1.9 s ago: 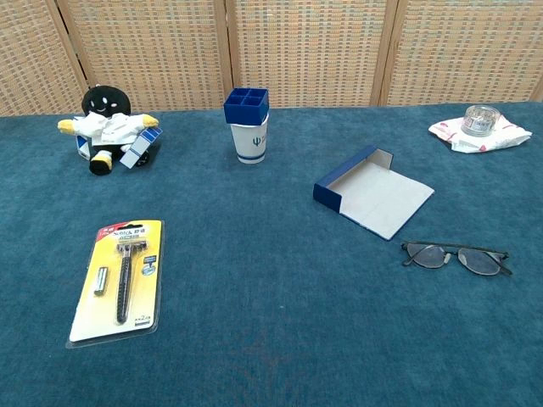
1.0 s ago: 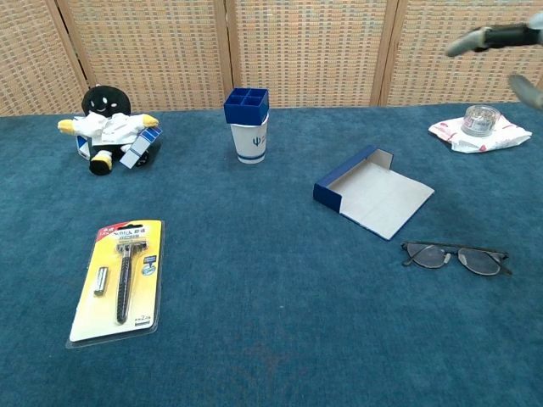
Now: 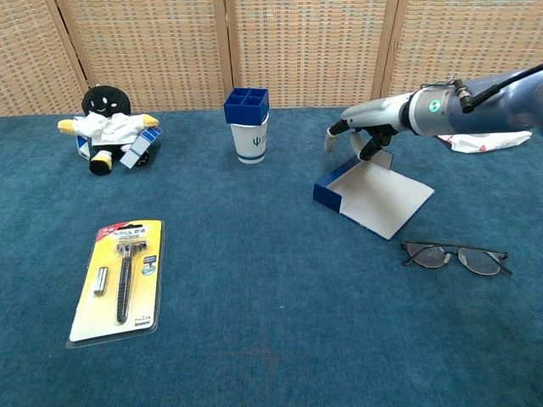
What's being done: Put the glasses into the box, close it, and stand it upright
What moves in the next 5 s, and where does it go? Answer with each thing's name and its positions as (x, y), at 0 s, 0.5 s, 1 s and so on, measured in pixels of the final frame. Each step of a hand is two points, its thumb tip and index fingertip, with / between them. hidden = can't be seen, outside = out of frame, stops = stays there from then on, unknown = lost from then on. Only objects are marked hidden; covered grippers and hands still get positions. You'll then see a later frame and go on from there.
blue folding glasses box: (373, 192) (378, 195) (387, 198) (393, 199) (394, 201) (397, 205) stops
silver and black robot hand: (354, 136)/(328, 150) (373, 143)/(358, 156) (431, 139)/(416, 162) (457, 117)/(432, 137) (431, 123)/(400, 132) (439, 130)/(410, 144) (478, 144)/(453, 136) (501, 184)/(483, 160) (476, 225)/(462, 209) (467, 244)/(456, 229) (464, 256)/(456, 241)

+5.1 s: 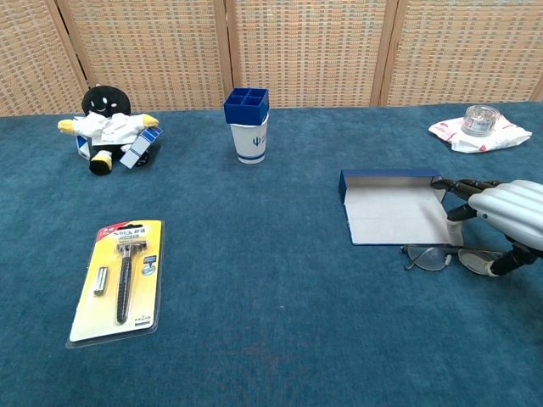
black-framed glasses: (456, 259) (461, 258) (454, 242) (436, 214) (414, 194) (403, 194) stops
silver and black robot hand: (465, 258)/(456, 242) (463, 253)/(465, 244) (454, 235)/(459, 229) (435, 207)/(440, 201) (412, 187)/(417, 182) (401, 188)/(404, 182) (402, 186)/(404, 180) (404, 187)/(392, 166) (405, 197)/(377, 150) (420, 164)/(379, 138) (444, 175)/(398, 160)

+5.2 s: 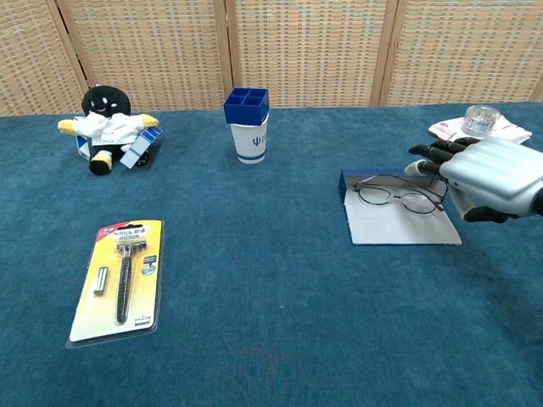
blue folding glasses box: (398, 207) (398, 207) (398, 207) (398, 207) (398, 207) (398, 207) (396, 202) (393, 192) (394, 189) (402, 191) (411, 187)
silver and black robot hand: (452, 187)/(406, 171) (448, 193)/(407, 176) (444, 198)/(404, 181) (430, 212)/(392, 166) (416, 247)/(379, 200) (415, 246)/(382, 206) (412, 241)/(385, 213) (406, 224)/(390, 209) (403, 214)/(391, 202) (412, 210)/(402, 194) (431, 189)/(417, 173)

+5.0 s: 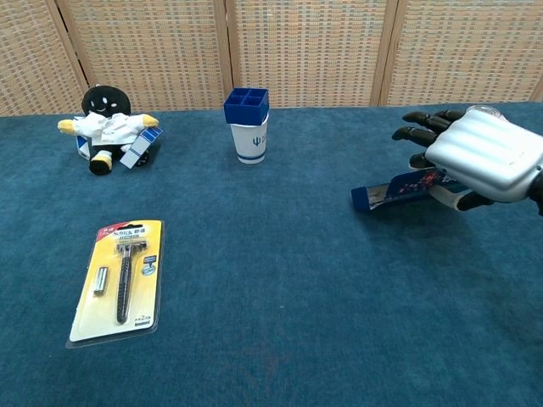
blue folding glasses box: (411, 187) (446, 220) (454, 231) (448, 231) (442, 228) (441, 229) (441, 230) (441, 230) (447, 232) (455, 235) (458, 237)
black-framed glasses: (409, 192) (445, 222) hidden hidden hidden hidden hidden hidden hidden hidden hidden
silver and black robot hand: (431, 189)/(417, 173) (482, 221)/(458, 208) (484, 229)/(460, 216) (470, 225)/(446, 213) (461, 225)/(432, 209) (456, 224)/(411, 192) (456, 213)/(391, 160) (481, 236)/(394, 182) (479, 255)/(410, 216) (473, 254)/(402, 208) (516, 206)/(449, 153)

